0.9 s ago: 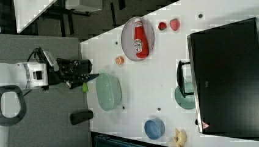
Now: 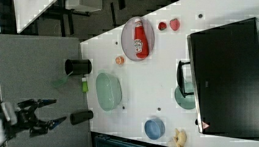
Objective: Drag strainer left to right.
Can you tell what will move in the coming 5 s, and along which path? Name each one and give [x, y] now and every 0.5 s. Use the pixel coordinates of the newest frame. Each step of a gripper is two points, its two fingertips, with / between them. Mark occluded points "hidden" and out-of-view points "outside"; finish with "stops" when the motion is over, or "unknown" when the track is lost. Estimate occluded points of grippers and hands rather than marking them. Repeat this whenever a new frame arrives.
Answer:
green oval strainer: [108, 92] [108, 92] [108, 92] [108, 92] [109, 92] [111, 93] [116, 92] [124, 89] [133, 87] [143, 87] [153, 88]
black robot gripper: [56, 101]/[66, 118] [78, 100]/[85, 116] [95, 96]/[99, 111] [107, 91]/[109, 105] [112, 89]/[114, 103] [114, 89]/[116, 103] [120, 88]/[122, 102] [129, 82]/[130, 98] [139, 79]/[140, 96] [149, 78]/[151, 95] [161, 78]/[162, 97]

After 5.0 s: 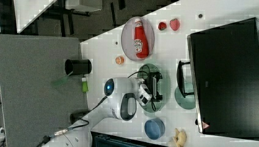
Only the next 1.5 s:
black robot gripper: [161, 78]/[162, 97] [156, 79]/[159, 97] [134, 81]/[140, 99] [87, 84]/[97, 103]

